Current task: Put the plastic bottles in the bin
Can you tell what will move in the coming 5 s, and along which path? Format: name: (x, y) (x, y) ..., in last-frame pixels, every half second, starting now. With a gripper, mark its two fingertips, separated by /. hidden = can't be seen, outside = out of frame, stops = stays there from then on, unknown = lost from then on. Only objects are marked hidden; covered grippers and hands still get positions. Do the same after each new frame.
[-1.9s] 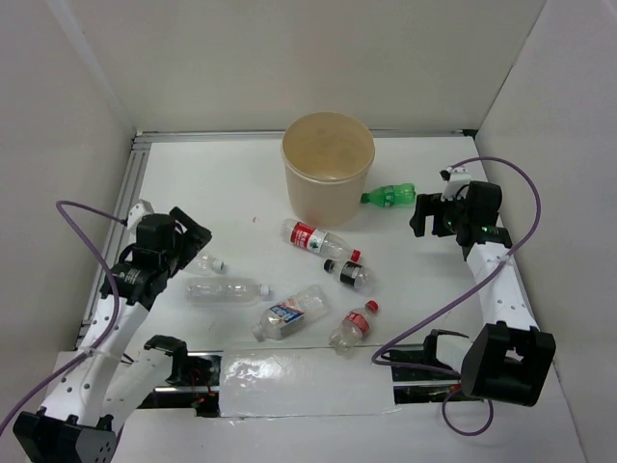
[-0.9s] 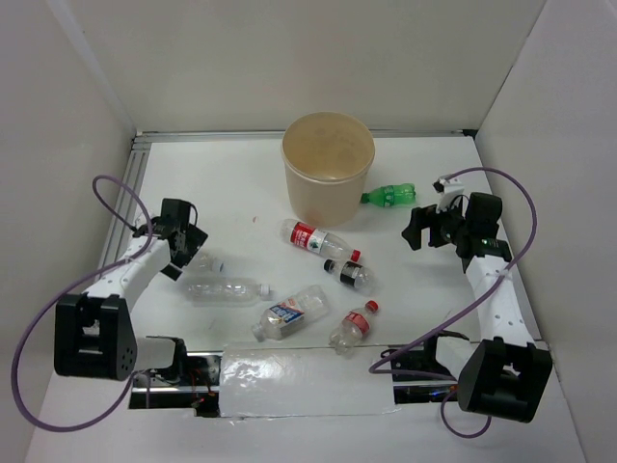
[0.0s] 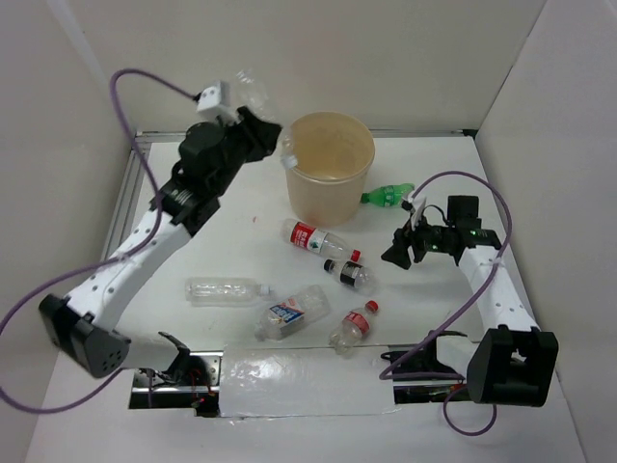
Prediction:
large clear bottle with white cap: (227, 290) (227, 290) (227, 290) (227, 290) (227, 290) (225, 287) (242, 234) (314, 123) hidden hidden hidden
small bottle with black label: (351, 275) (351, 275) (349, 275) (335, 233) (326, 181) hidden hidden hidden hidden hidden hidden
clear bottle with blue label: (291, 313) (291, 313) (291, 313) (291, 313) (291, 313) (291, 313) (291, 313) (291, 313) (291, 313) (290, 311) (268, 254)
robot's left gripper: (266, 129)/(279, 126) (318, 132)/(348, 133) (272, 163)/(309, 163) (232, 292)/(258, 269) (233, 296)/(250, 267) (222, 302)/(239, 275) (250, 253)/(264, 240) (317, 136)/(336, 131) (304, 141)/(339, 136) (210, 234)/(241, 220) (206, 263)/(231, 242)
robot's right gripper: (381, 256)/(392, 241) (355, 271)/(367, 249) (343, 286)/(354, 267) (343, 260)/(346, 243) (314, 163)/(323, 144) (332, 155)/(353, 129) (357, 241)/(360, 222) (357, 287)/(357, 255) (334, 303)/(325, 269) (313, 316)/(300, 291) (290, 257)/(284, 232)

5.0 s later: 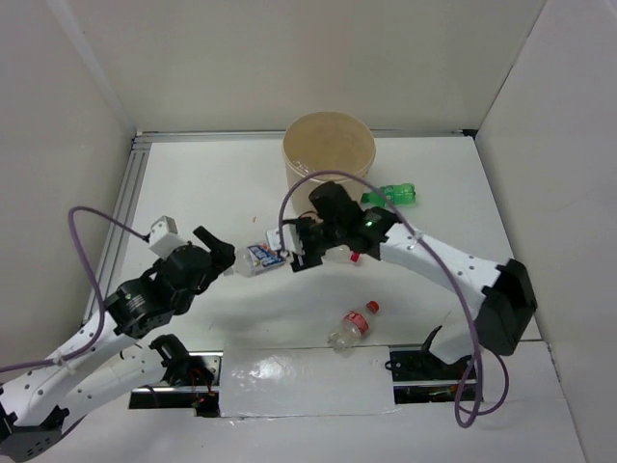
clear bottle with blue label: (267, 256) (314, 141) (326, 130) (331, 153) (334, 164) stops
tall bottle with red and white label: (320, 241) (320, 241) (320, 241) (320, 241) (314, 243) (305, 212) (318, 126) (325, 135) (317, 146) stops
short bottle with red label: (353, 327) (353, 327) (353, 327) (353, 327) (353, 327) (353, 327) (353, 327) (353, 327) (349, 314) (331, 203) (336, 162)
robot's left gripper: (205, 265)/(232, 246) (232, 266)/(255, 244) (279, 273)/(299, 249) (318, 257)/(334, 230) (322, 256)/(330, 245) (312, 244)/(326, 239) (316, 142)/(332, 139) (294, 138)/(329, 132) (245, 231)/(277, 229) (250, 256)/(281, 253) (255, 261)/(285, 258)
robot's right gripper: (290, 262)/(283, 238) (328, 166)/(337, 140) (343, 154)/(360, 123) (390, 177)/(415, 148) (391, 245)/(407, 216) (379, 288)/(378, 275) (373, 324)/(359, 292) (360, 332)/(344, 301) (360, 329)/(349, 308) (331, 212)/(334, 184) (341, 150)/(359, 120)

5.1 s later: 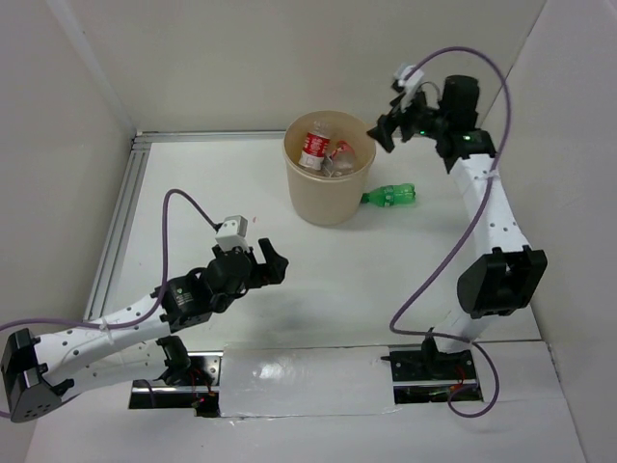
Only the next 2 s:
green bottle: (389, 196) (389, 196) (390, 171) (390, 142) (390, 113)
robot's left gripper: (256, 262)/(286, 260) (261, 267)/(292, 265) (261, 268)/(292, 266) (262, 269)/(293, 268) (271, 263)/(302, 265)
robot's right gripper: (367, 132)/(389, 105) (411, 193)/(419, 164) (391, 214)/(391, 187) (397, 212)/(398, 194) (407, 128)/(419, 104)

